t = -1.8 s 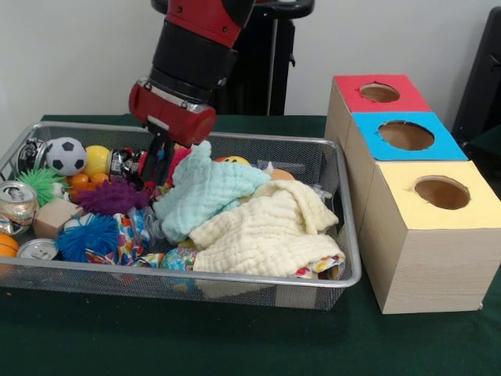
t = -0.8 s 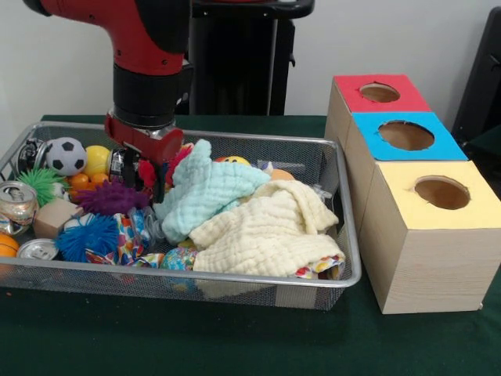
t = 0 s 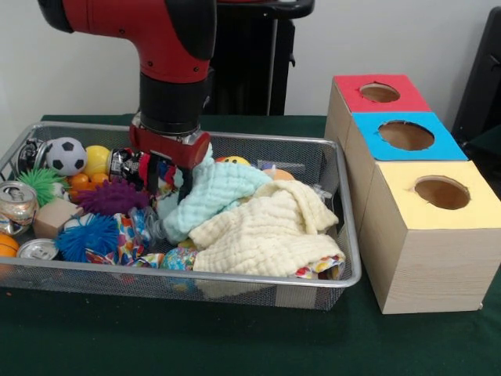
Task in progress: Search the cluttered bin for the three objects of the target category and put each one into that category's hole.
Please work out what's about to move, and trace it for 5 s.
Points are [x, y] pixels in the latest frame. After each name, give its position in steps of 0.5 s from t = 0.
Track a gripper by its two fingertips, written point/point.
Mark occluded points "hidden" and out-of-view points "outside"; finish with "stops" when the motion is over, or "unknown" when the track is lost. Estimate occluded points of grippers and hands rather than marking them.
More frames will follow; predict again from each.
clear plastic bottle: [146, 229] [146, 229] [146, 230] [145, 233] [147, 236] [153, 239] stops
gripper: [176, 204]/[152, 195] [163, 207]/[138, 198] [151, 220]/[125, 211] [151, 225]/[124, 217] [147, 238]/[120, 230] [147, 248]/[132, 243] [135, 248]/[135, 248] [142, 228]/[142, 228] [147, 204]/[147, 204] [155, 208]/[125, 198] [158, 212]/[129, 202]

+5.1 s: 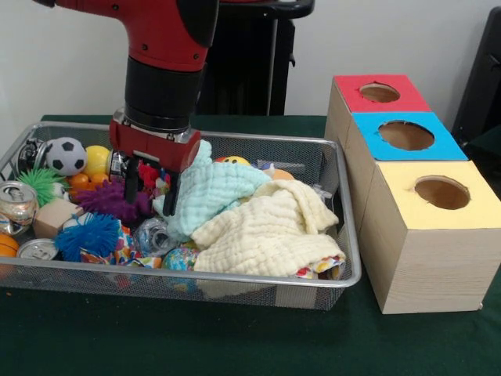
clear plastic bottle: [154, 237] [154, 237] [151, 239] [144, 245] [139, 248] [148, 235] [151, 239] stops
gripper: [159, 214]/[129, 204] [161, 223]/[133, 214] [159, 234]/[132, 225] [155, 246]/[128, 238] [142, 247]/[123, 241] [150, 238]/[132, 232] [158, 193]/[158, 193] [149, 163]/[149, 163] [142, 155]/[121, 146] [121, 160]/[93, 147] [130, 177]/[103, 165]

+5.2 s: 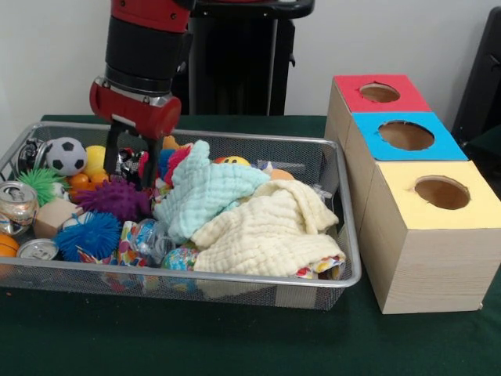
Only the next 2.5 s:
gripper: [134, 183]/[107, 171] [154, 202]/[128, 192] [171, 221]/[147, 213] [167, 220]/[143, 212] [157, 215]/[131, 206] [148, 213]/[122, 204]

